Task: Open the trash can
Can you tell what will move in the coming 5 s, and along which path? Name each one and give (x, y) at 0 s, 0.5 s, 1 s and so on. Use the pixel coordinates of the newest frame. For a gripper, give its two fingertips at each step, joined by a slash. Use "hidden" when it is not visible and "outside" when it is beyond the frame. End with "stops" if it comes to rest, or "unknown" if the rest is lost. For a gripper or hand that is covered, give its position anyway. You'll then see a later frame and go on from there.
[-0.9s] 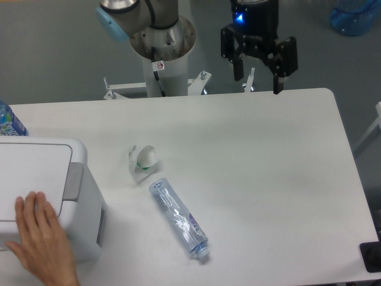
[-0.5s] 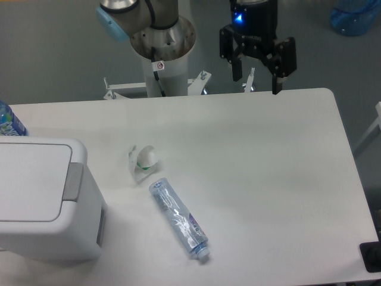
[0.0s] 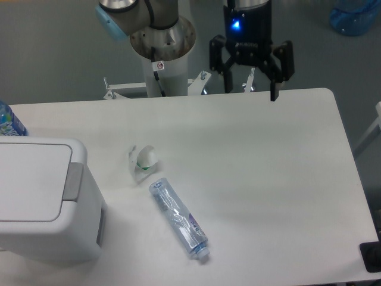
gripper: (274, 97)/(232, 90) (247, 126)/(201, 123) (202, 141)/(154, 140) (162, 164)/(114, 161) (145, 179)/(97, 174) (131, 181)/(83, 177) (125, 184)/(77, 180) (125, 185)/(77, 181) (125, 186)/(77, 182) (126, 187)/(78, 184) (129, 184)/(79, 180)

